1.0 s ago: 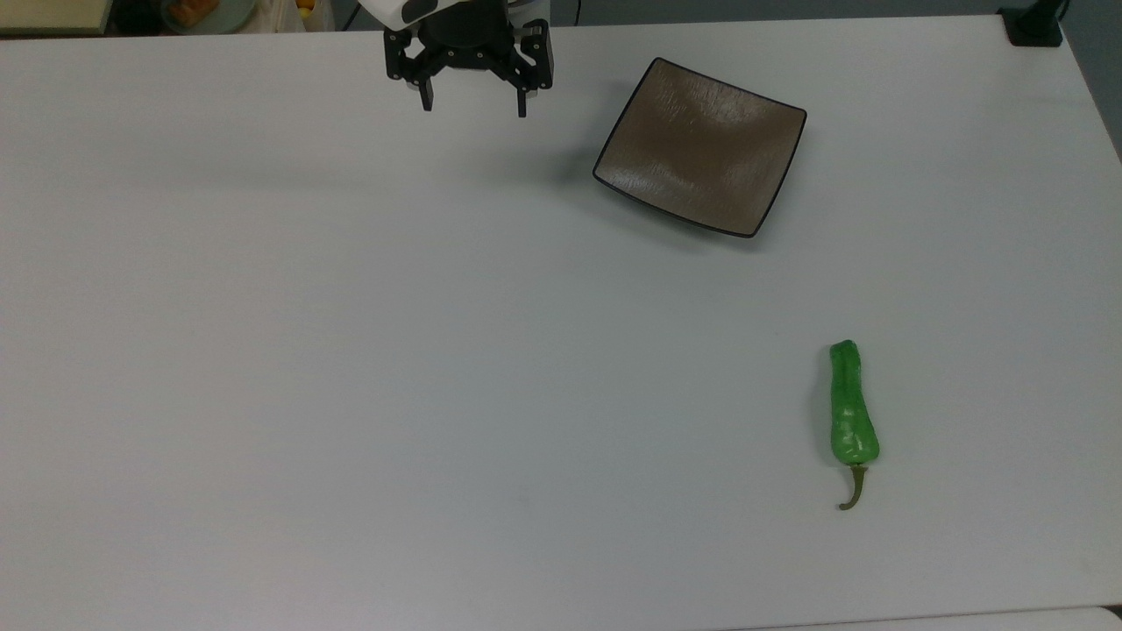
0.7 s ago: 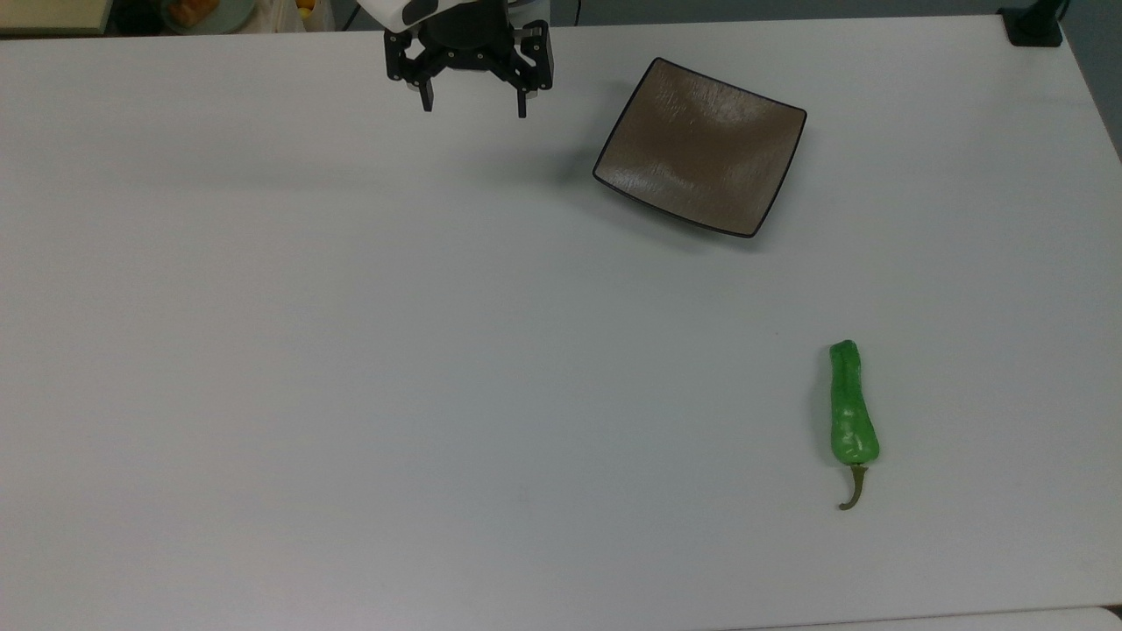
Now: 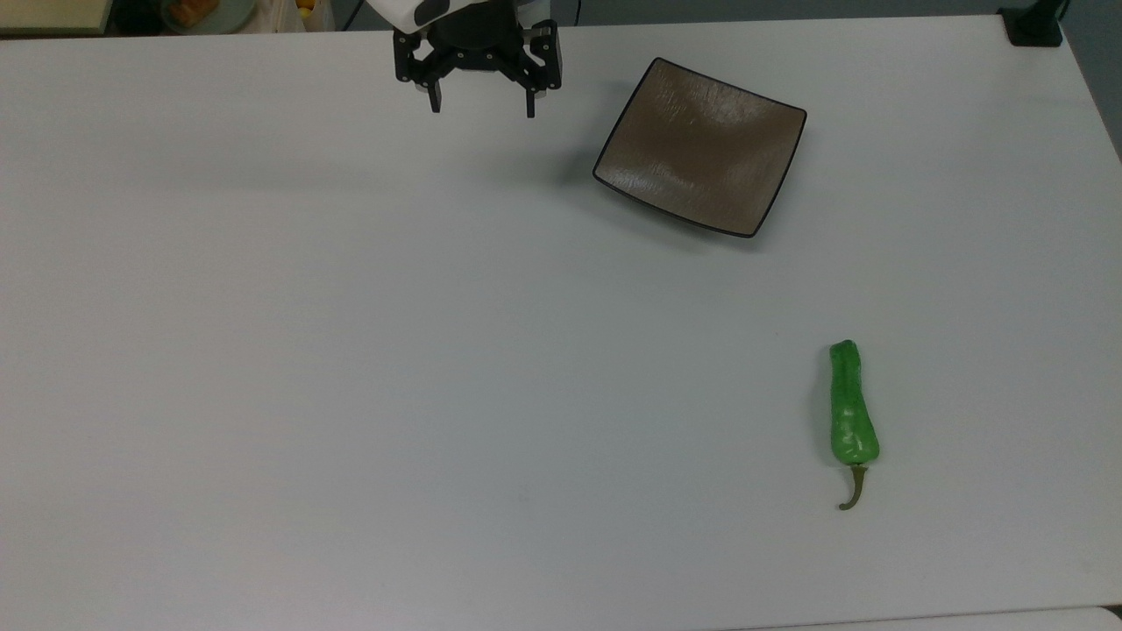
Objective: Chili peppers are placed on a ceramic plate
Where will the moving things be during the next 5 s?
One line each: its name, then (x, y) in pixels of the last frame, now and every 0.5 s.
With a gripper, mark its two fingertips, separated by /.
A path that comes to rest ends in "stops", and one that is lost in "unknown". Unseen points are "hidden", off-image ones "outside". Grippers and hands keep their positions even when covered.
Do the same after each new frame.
gripper: (441, 106)/(527, 111) (475, 110)/(562, 111) (557, 150)/(647, 142) (654, 239)/(748, 231) (729, 305)/(821, 305) (775, 360)/(861, 365) (784, 380)/(867, 388) (797, 390)/(881, 396) (809, 408)/(864, 412) (824, 410)/(854, 412) (829, 407)/(861, 409)

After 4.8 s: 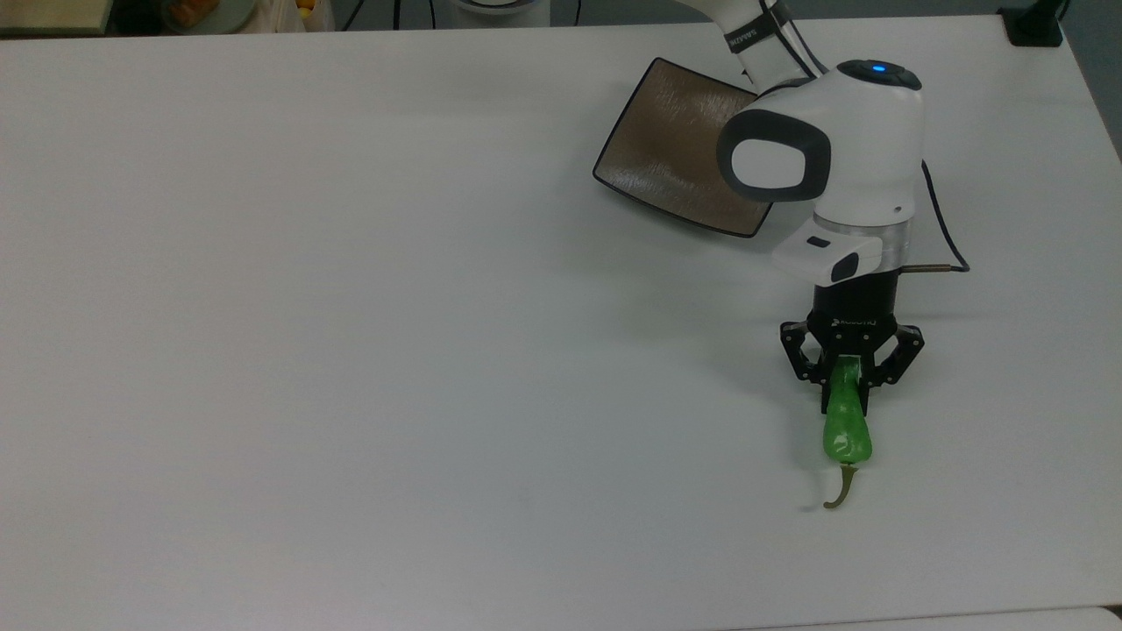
green chili pepper: (847, 415) (838, 386) (818, 346) (788, 282) (760, 218) (728, 173) (684, 163) stops
gripper: (827, 410)/(858, 412) (825, 386)/(856, 386) (797, 343)/(828, 343) (770, 282)/(801, 281) (742, 211)/(772, 209) (711, 157)/(740, 158) (688, 140)/(737, 143) (661, 124)/(735, 125) (580, 122)/(658, 122) (490, 109)/(575, 115) (453, 112)/(538, 116)

